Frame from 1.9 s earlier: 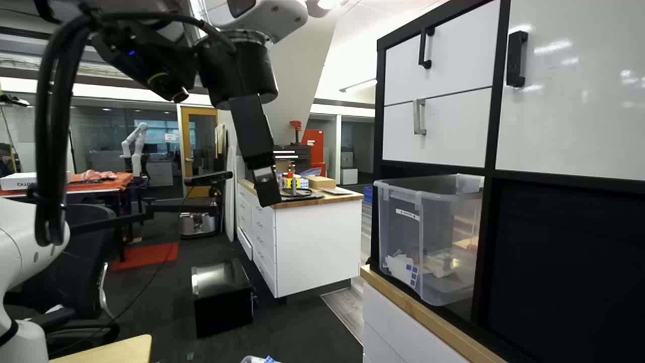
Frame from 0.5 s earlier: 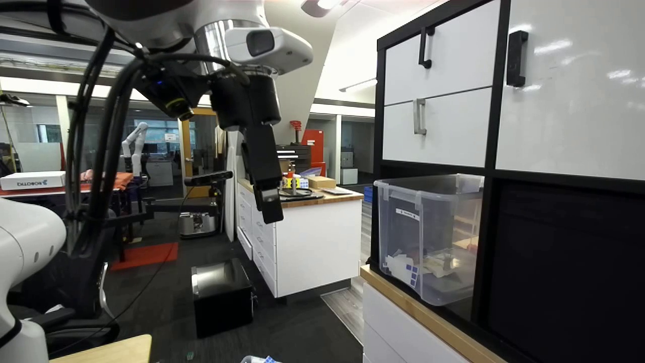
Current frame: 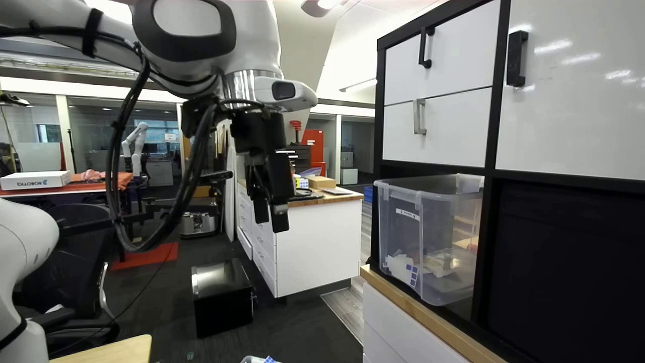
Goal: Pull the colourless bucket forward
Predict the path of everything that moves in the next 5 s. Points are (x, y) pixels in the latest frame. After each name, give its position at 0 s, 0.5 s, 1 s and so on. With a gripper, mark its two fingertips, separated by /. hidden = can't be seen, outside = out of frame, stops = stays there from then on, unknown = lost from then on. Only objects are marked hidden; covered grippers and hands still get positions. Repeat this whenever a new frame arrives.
gripper: (282, 230)/(264, 223) (299, 239)/(276, 234) (327, 233)/(301, 229) (346, 223)/(319, 220) (353, 219)/(326, 217) (353, 219)/(326, 217) (359, 215)/(331, 214) (372, 210)/(342, 212) (384, 197)/(353, 203) (390, 181)/(361, 192) (391, 181)/(363, 194)

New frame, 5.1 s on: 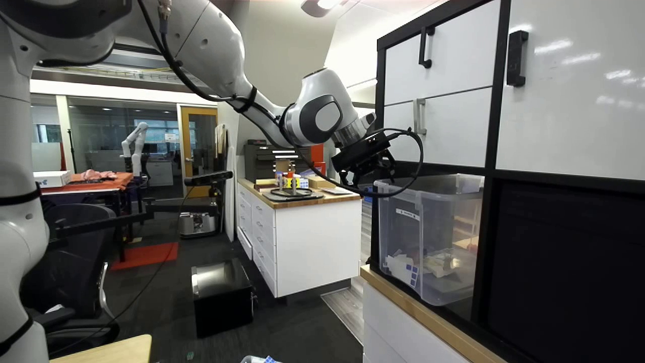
clear plastic bin: (429, 238) (429, 238) (429, 238) (429, 238) (428, 238) (426, 240) (421, 242) (416, 245) (411, 246) stops
gripper: (391, 182)/(364, 195) (392, 184)/(365, 198) (395, 176)/(370, 191) (393, 187)/(369, 201) (389, 190)/(377, 198) (380, 193)/(377, 195) (366, 195)/(363, 197) (350, 198)/(346, 200) (345, 191)/(332, 198) (348, 177)/(320, 192) (348, 176)/(314, 186)

